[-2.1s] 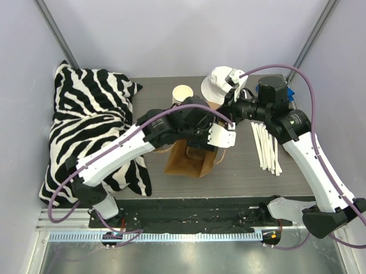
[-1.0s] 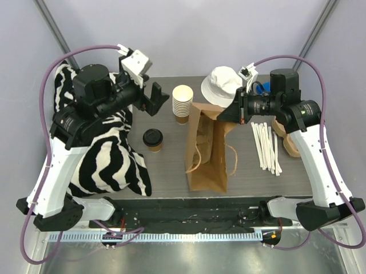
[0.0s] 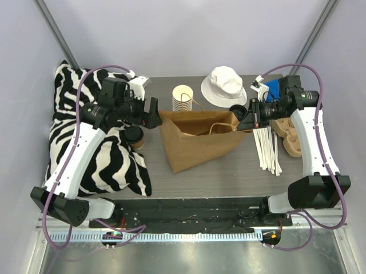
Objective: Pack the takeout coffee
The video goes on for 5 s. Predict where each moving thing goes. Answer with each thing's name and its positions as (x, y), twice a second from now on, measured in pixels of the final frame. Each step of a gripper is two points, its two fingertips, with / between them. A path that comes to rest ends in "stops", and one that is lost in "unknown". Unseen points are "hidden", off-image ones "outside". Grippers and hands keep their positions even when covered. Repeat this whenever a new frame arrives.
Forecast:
brown paper bag: (201, 139) (206, 140) (209, 141) stops
robot's left gripper: (145, 116)/(162, 122) (132, 125)/(151, 130) (130, 128)/(148, 134) (126, 123)/(143, 131) (126, 126)/(141, 135) (127, 129)/(141, 137) (128, 129)/(141, 136) (128, 129)/(143, 137) (128, 128)/(142, 136) (128, 131)/(142, 139) (129, 132)/(141, 139)
robot's right gripper: (237, 129)/(237, 129) (242, 118)/(242, 118) (237, 121)/(247, 117) stops

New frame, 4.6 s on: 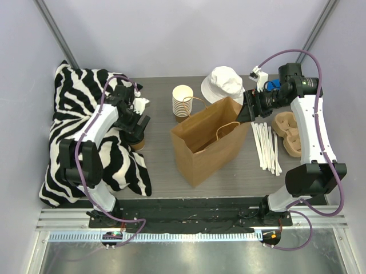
brown paper bag: (209, 141) (209, 141) (209, 141) (209, 141) (209, 141) (209, 142) (206, 147) (203, 150) (204, 150) (202, 151) (195, 148)
coffee cup with black lid: (136, 139) (137, 139) (137, 139) (142, 119) (170, 95) (209, 105) (206, 128) (201, 140) (200, 144) (196, 146) (183, 147)
robot's left gripper: (128, 131)/(141, 138) (129, 132)/(141, 139) (132, 133)/(140, 138) (132, 109)/(144, 116) (145, 66)/(158, 78) (202, 99)/(210, 115) (202, 120)/(209, 135) (197, 131)/(201, 147) (196, 137)/(200, 153) (191, 138)/(196, 153) (174, 134)/(183, 148)
robot's right gripper: (236, 121)/(247, 117) (236, 122)/(247, 117) (235, 121)/(247, 116) (236, 117)/(244, 114) (235, 117)/(242, 114) (234, 117)/(239, 114) (233, 131)/(238, 129) (231, 120)/(241, 113) (209, 119)/(217, 107) (202, 124)/(202, 124) (205, 127)/(205, 126)

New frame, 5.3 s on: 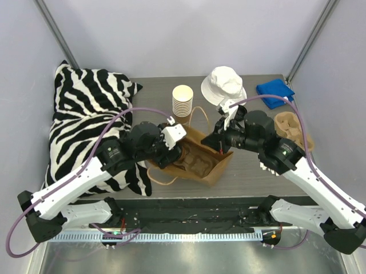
brown paper bag: (192, 156) (186, 155) (186, 153) (186, 154) (183, 158) (183, 163) (183, 163) (183, 163) (186, 159) (190, 155) (195, 147)
coffee cup with black lid: (176, 153) (175, 160) hidden hidden (182, 152) (185, 155) (186, 156) hidden hidden hidden hidden
brown pulp cup carrier: (192, 162) (189, 162) (191, 154) (191, 159) hidden hidden hidden hidden hidden hidden hidden
robot's left gripper: (166, 143)/(175, 157) (168, 148)/(176, 163) (168, 140)/(176, 155) (175, 135)/(181, 150) (180, 146)/(181, 161) (186, 150)/(184, 165) (189, 154)/(185, 170) (193, 155)/(188, 169) (195, 150)/(190, 165) (197, 147)/(193, 161) (202, 141)/(197, 155)
robot's right gripper: (203, 140)/(203, 140) (196, 138)/(196, 138) (197, 137)/(197, 137) (196, 137)/(196, 137) (194, 140)/(194, 139) (192, 143)/(192, 143) (191, 145)/(192, 144) (191, 144)/(191, 144) (191, 141)/(191, 140) (191, 139)/(191, 139) (196, 131)/(196, 131)

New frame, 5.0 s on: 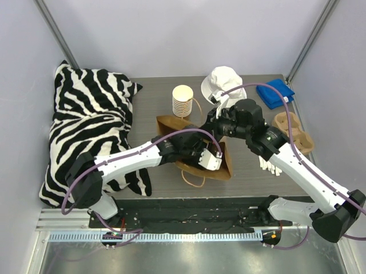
brown paper bag: (195, 148) (198, 131) (200, 122) (201, 121) (201, 122) (201, 121) (201, 120) (201, 120) (200, 119) (198, 120) (197, 121)
robot's left gripper: (201, 142)/(197, 156) (203, 131)/(199, 145) (202, 127)/(198, 140) (204, 128)/(199, 141) (205, 129)/(201, 141) (204, 127)/(200, 140) (204, 127)/(200, 140) (203, 125)/(200, 138) (203, 123)/(199, 139) (201, 119)/(198, 135) (201, 117)/(198, 133)
robot's right gripper: (195, 132)/(195, 132) (199, 116)/(199, 116) (198, 107)/(198, 107) (199, 107)/(199, 107) (200, 109)/(200, 109) (201, 105)/(201, 105) (205, 102)/(205, 102) (205, 101)/(206, 101) (205, 99)/(205, 99) (207, 97)/(207, 97) (208, 97)/(208, 97)

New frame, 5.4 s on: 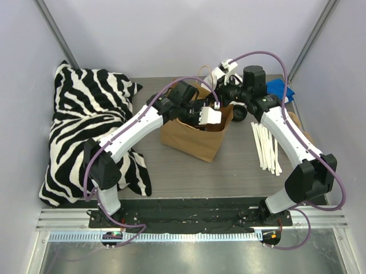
brown paper bag: (197, 122) (194, 126) (192, 125) (191, 124) (190, 124) (189, 126) stops
robot's left gripper: (201, 114)/(199, 131) (200, 111)/(200, 129) (198, 110)/(201, 127) (188, 99)/(195, 114) (176, 74)/(189, 86) (160, 67)/(176, 74) (152, 73)/(168, 75) (148, 74)/(164, 75) (142, 75)/(158, 74) (132, 88)/(147, 85) (130, 93)/(145, 91)
robot's right gripper: (208, 97)/(208, 97) (207, 98)/(207, 98) (206, 98)/(206, 98) (206, 99)/(206, 99) (204, 102)/(204, 102) (200, 107)/(200, 107) (196, 108)/(197, 107) (192, 102)/(197, 95) (213, 68)/(228, 62) (252, 120)/(260, 119) (273, 143)/(278, 142)

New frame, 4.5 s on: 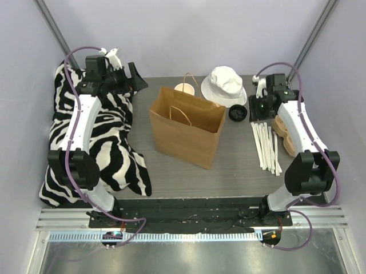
white wrapped straw: (276, 151) (276, 151) (276, 151) (276, 151) (276, 151) (276, 149) (277, 81) (217, 54) (187, 80) (182, 109) (182, 112)
robot's left gripper: (132, 88)/(147, 85) (130, 93)/(145, 91) (131, 94)/(146, 91) (132, 94)/(147, 91) (132, 93)/(147, 90) (132, 92)/(147, 89) (132, 91)/(148, 88) (130, 90)/(146, 89) (124, 89)/(142, 90) (124, 94)/(142, 95) (124, 96)/(142, 97)
robot's right gripper: (252, 121)/(260, 119) (273, 143)/(278, 142) (272, 146)/(277, 146) (274, 146)/(279, 146) (274, 149)/(279, 148) (275, 148)/(276, 148) (281, 82)/(282, 83) (216, 33)/(217, 32) (175, 88)/(176, 87) (182, 109)/(182, 108) (183, 111)/(186, 107)

